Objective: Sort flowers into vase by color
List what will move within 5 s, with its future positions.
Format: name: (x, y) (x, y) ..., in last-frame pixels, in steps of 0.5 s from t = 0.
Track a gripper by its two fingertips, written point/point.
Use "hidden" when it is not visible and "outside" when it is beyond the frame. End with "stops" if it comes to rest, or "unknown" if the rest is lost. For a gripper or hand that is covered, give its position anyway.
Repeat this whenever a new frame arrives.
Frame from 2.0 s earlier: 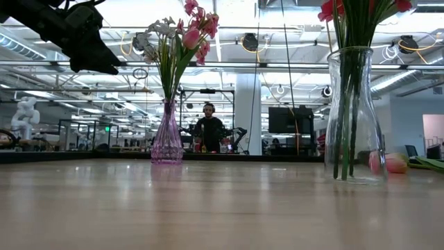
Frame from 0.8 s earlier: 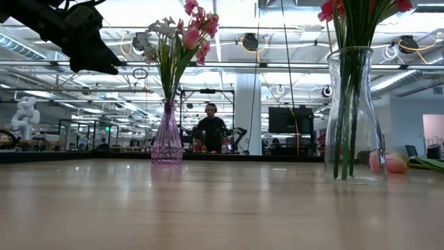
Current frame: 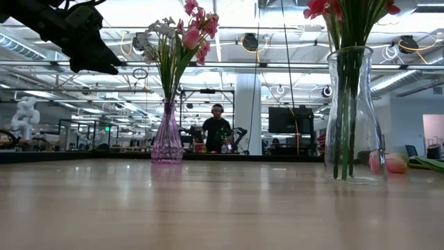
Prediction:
clear glass vase: (354, 117) (354, 117) (354, 117) (352, 117) (338, 116) (306, 118) (294, 119) (293, 119) (289, 119) (277, 118) (281, 116)
red flower stem: (357, 12) (365, 29) (356, 33) (353, 40) (345, 49) (323, 53) (309, 49) (305, 47) (305, 52) (296, 54) (298, 59)
robot's right gripper: outside outside outside outside outside outside outside outside outside (280, 11)/(283, 21) outside

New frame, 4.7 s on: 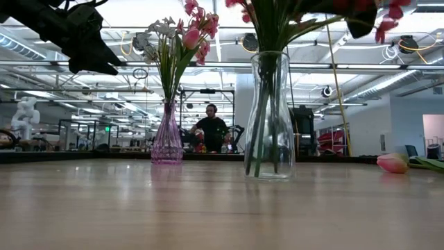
clear glass vase: (270, 117) (289, 116) (300, 115) stops
red flower stem: (290, 54) (303, 63) (310, 69) stops
robot's left gripper: (117, 74)/(120, 65) (117, 74)/(120, 65) (117, 74)/(120, 65) (118, 74)/(120, 66) (118, 74)/(120, 66) (118, 74)/(120, 65) (118, 74)/(120, 66) (116, 75)/(119, 67) (116, 75)/(119, 67) (121, 69)/(123, 60) (139, 39)/(137, 25)
robot's right gripper: outside/(286, 13) outside outside outside outside (346, 29)/(347, 33) (397, 87)/(399, 89) (439, 153)/outside outside (359, 117)/(359, 117) (304, 25)/(304, 25)

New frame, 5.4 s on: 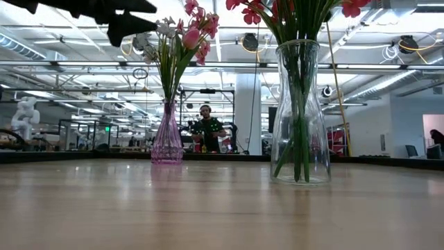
pink tulip: hidden hidden (219, 41) (217, 44) (209, 43) (192, 39) (161, 39) (148, 43) (154, 44) (160, 44) (167, 50)
robot's left gripper: (156, 27)/(155, 11) outside outside outside outside outside outside outside outside (163, 14)/(163, 14) (171, 39)/(171, 39)
robot's right gripper: (279, 12)/(279, 12) outside outside outside outside outside (287, 17)/(289, 20) (318, 90)/(318, 90) (334, 125)/(334, 126) (335, 131)/(335, 131) (336, 139)/(336, 139)

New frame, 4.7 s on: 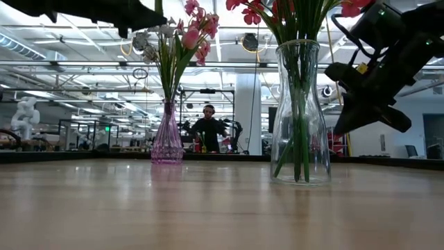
pink tulip: (162, 45) (171, 53) (169, 57) (166, 61) (164, 60) stops
robot's left gripper: (165, 20)/(165, 20) (174, 48)/(174, 48) (173, 61)/(173, 61) (172, 63)/(173, 61) (166, 63)/(168, 58) (148, 47)/(148, 39) (134, 62)/(128, 52) (123, 70)/(113, 61) (112, 63)/(100, 52) stops
robot's right gripper: (336, 134)/(336, 134) (331, 139)/(331, 139) (332, 143)/(332, 143) (332, 143)/(332, 143) (329, 141)/(329, 141) (329, 141)/(329, 141) (329, 141)/(329, 141) (329, 140)/(329, 140) (329, 140)/(329, 140) (325, 138)/(325, 138) (318, 128)/(318, 128)

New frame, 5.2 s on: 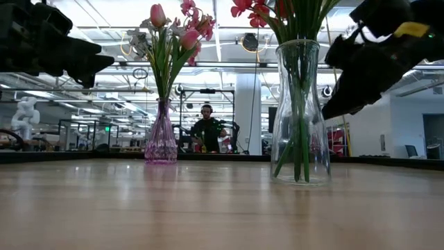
robot's right gripper: (317, 121)/(317, 121) (341, 94)/(341, 94) (342, 68)/(342, 68) (348, 64)/(348, 64) stops

